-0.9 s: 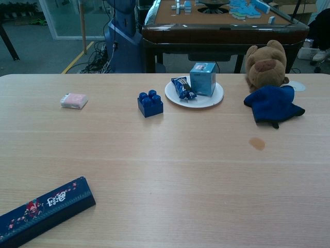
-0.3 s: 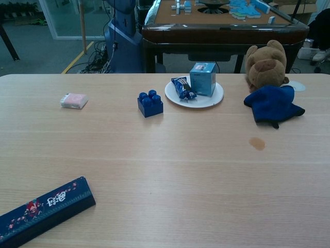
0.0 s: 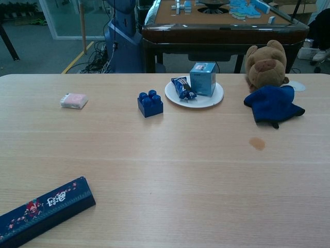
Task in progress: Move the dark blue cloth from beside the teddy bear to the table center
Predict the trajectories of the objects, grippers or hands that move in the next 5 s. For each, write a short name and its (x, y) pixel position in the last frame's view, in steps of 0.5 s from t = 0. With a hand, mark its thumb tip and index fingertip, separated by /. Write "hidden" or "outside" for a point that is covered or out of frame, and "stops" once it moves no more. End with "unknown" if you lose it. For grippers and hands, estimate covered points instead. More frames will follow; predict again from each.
dark blue cloth: (273, 105) (273, 105) (273, 105) (272, 105) (271, 105) (266, 103) (302, 134) (284, 150) (278, 133) (276, 125) (259, 152)
five-fingered robot hand: outside (310, 96)/(293, 58) (299, 108)/(285, 74) (292, 119)/(283, 91) (279, 103)/(277, 93) (278, 93)/(274, 86) (319, 121)/(312, 113) (286, 140)/(278, 133) (275, 123)/(270, 117) (268, 118)/(265, 112) (255, 148)/(248, 139)

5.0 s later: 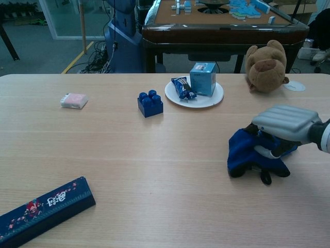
dark blue cloth: (259, 152) (275, 145) (287, 132) (277, 136) (262, 168) (273, 151) (267, 104) (250, 103) (221, 148) (213, 183) (213, 189)
five-fingered robot hand: (255, 148)/(248, 139) (274, 136)/(268, 129) (287, 123)/(281, 116) (273, 132)/(268, 125) (261, 164)/(254, 155) (276, 142)/(269, 134) (273, 92)/(269, 85) (255, 89)/(252, 82) (232, 132)/(225, 124) (239, 169)/(202, 124) (269, 148)/(228, 91)

